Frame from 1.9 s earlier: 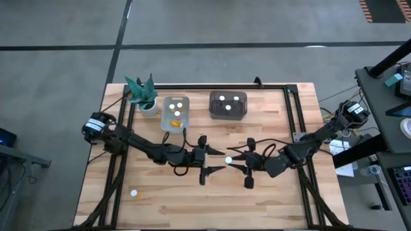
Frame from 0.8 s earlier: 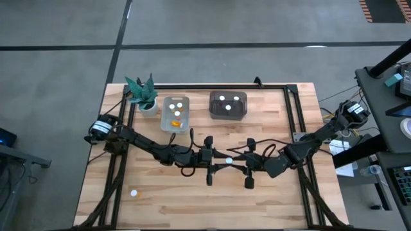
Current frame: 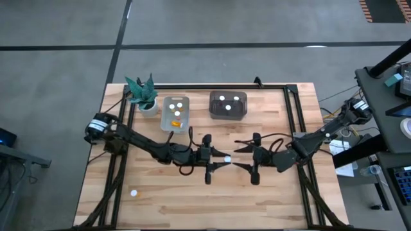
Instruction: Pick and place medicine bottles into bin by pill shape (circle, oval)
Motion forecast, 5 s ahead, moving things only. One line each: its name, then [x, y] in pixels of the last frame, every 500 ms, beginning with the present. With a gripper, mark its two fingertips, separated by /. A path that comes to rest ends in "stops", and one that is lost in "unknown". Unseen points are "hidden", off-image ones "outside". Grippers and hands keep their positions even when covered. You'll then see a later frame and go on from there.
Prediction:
amber pill bottle with white cap: [227, 159] [199, 136] [181, 120] [178, 117] hidden hidden [178, 120] stops
amber pill bottle with white cap: [136, 193] [136, 193] [136, 193] [136, 193] [136, 193] [136, 193] [136, 193] hidden hidden [151, 193] [161, 193]
robot's left gripper: [230, 156]/[230, 161] [214, 135]/[215, 139] [185, 113]/[187, 117] [183, 119]/[185, 123] [183, 118]/[185, 125] [196, 134]/[198, 142] [181, 184]/[183, 191] [131, 200]/[138, 206] [131, 196]/[138, 201] [131, 194]/[138, 199] [161, 188]/[164, 196]
robot's right gripper: [233, 163]/[234, 152] [239, 152]/[241, 142] [240, 143]/[243, 133] [240, 141]/[244, 131] [240, 141]/[244, 131] [240, 141]/[243, 131] [240, 141]/[243, 132] stops

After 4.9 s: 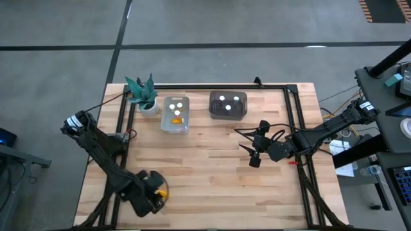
amber pill bottle with white cap: [161, 193] [162, 192] [170, 170] [178, 147] [186, 124] hidden hidden hidden hidden hidden [178, 126]
robot's left gripper: [158, 191]/[162, 197] [159, 190]/[161, 198] [161, 191]/[161, 195] [173, 182]/[174, 185] [185, 127]/[186, 129] [175, 111]/[177, 113] [174, 113]/[177, 115] [172, 114]/[177, 118] [185, 143]/[186, 150] [175, 144]/[175, 145] [166, 141]/[166, 141]
robot's right gripper: [239, 144]/[242, 134] [239, 144]/[242, 135] [239, 144]/[242, 134] [240, 144]/[242, 135] [240, 144]/[242, 135] [241, 144]/[244, 135] [241, 144]/[244, 135] [241, 144]/[244, 135] [245, 143]/[247, 133] [254, 139]/[256, 129] [260, 136]/[262, 127]

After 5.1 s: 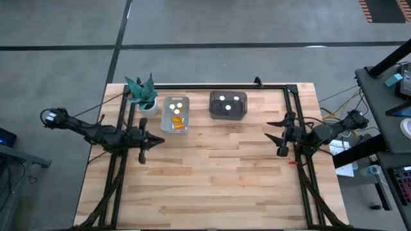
robot's left gripper: [164, 140]/[164, 140] [156, 135]/[156, 135] [161, 139]/[161, 139] [162, 139]/[162, 139] [163, 141]/[163, 141] [165, 142]/[165, 142] stops

